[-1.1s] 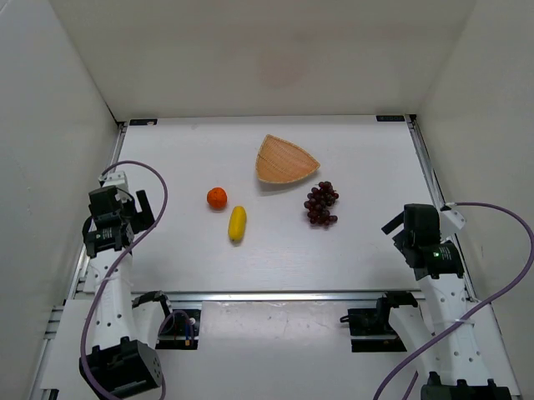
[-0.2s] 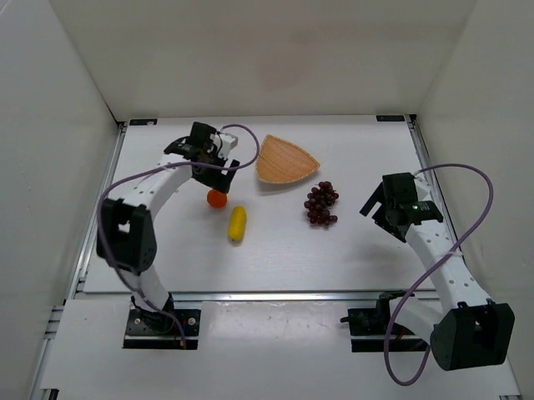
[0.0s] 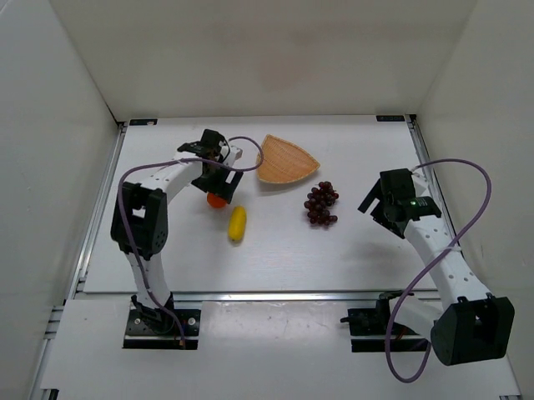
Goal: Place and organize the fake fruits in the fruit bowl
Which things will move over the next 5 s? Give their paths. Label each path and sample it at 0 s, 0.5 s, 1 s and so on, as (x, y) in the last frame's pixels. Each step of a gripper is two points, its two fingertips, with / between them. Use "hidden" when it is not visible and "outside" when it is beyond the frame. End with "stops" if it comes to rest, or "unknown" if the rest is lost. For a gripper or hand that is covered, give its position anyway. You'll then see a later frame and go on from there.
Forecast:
orange fake fruit: (217, 198) hidden hidden (286, 163) (293, 160) (293, 159) (293, 159) (294, 160) (294, 159) (294, 159) hidden
dark red grape bunch: (321, 204) (321, 204) (321, 204) (321, 204) (322, 205) (319, 183) (299, 153) (275, 163) stops
robot's left gripper: (207, 191)/(229, 201) (211, 192)/(227, 199) (264, 144)/(278, 156) (266, 150)/(284, 166) (212, 166)/(235, 180) (200, 196)/(223, 209) (202, 205)/(225, 217) (209, 209)/(231, 223) (227, 221)/(246, 232) (237, 215)/(248, 222) (272, 165)/(281, 177)
robot's right gripper: (367, 210)/(393, 227) (367, 203)/(393, 219) (356, 201)/(383, 213) (326, 196)/(354, 201) (307, 205)/(333, 208) (323, 203)/(331, 204) (285, 135)/(294, 134) (266, 154)/(289, 150) (281, 145)/(307, 142) (307, 161)/(334, 161) (351, 168)/(377, 178)

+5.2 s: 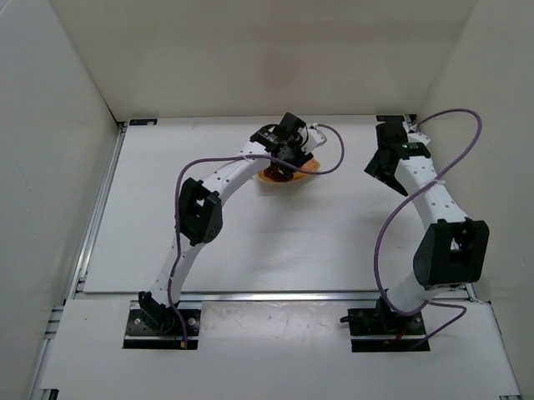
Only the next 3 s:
robot's left gripper: (285, 161)/(293, 172) (287, 164)/(294, 175) (280, 160)/(291, 181) (269, 143)/(284, 167) (141, 168)/(170, 170) (122, 216)/(150, 208) (118, 212)/(147, 203)
robot's right gripper: (378, 176)/(402, 191) (389, 187)/(413, 203) (385, 189)/(410, 204) (388, 182)/(412, 200) (379, 205)/(403, 224) (377, 208)/(401, 227) (376, 214)/(400, 234)

